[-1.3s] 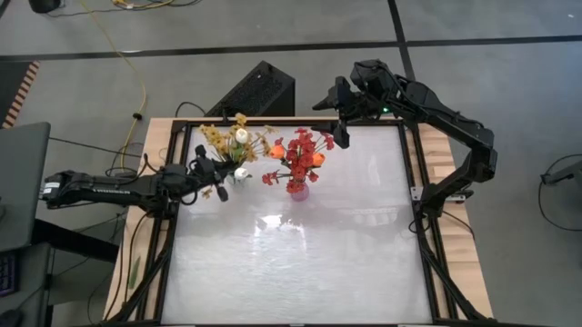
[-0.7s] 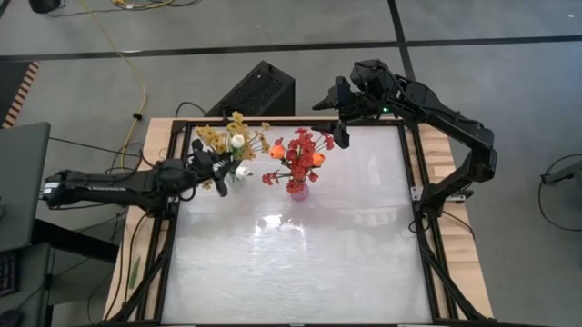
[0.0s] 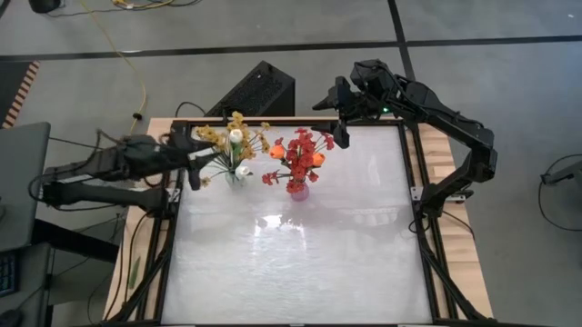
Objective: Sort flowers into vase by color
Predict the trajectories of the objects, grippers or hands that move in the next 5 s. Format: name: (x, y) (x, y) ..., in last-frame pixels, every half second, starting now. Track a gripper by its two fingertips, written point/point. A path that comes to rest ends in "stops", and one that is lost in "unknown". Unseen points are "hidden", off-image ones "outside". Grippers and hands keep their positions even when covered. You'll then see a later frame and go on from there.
robot's left gripper: (217, 145)/(220, 153) (248, 118)/(252, 128) (250, 127)/(254, 136) (244, 139)/(248, 147) (236, 127)/(239, 137) (210, 132)/(214, 141) (194, 150)/(197, 158) (201, 161)/(203, 168) (211, 164)/(212, 170) (212, 163)/(212, 164) (201, 163)/(201, 163)
robot's right gripper: (311, 129)/(313, 110) (309, 128)/(311, 109) (312, 131)/(313, 113) (312, 132)/(314, 113) (312, 132)/(314, 113) (334, 121)/(338, 106) (343, 143)/(346, 136) (339, 164)/(339, 164) (341, 170)/(341, 170) (347, 177)/(347, 177) (345, 178)/(345, 178)

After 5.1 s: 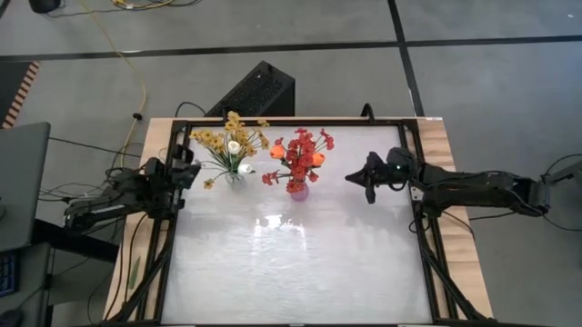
robot's left gripper: (201, 168)/(201, 168) (216, 204)/(216, 204) (227, 200)/(227, 200) (228, 180)/(228, 180) stops
robot's right gripper: (345, 178)/(345, 178) (346, 177)/(346, 177) (347, 179)/(348, 178) (347, 175)/(347, 175) (357, 180)/(357, 180) stops

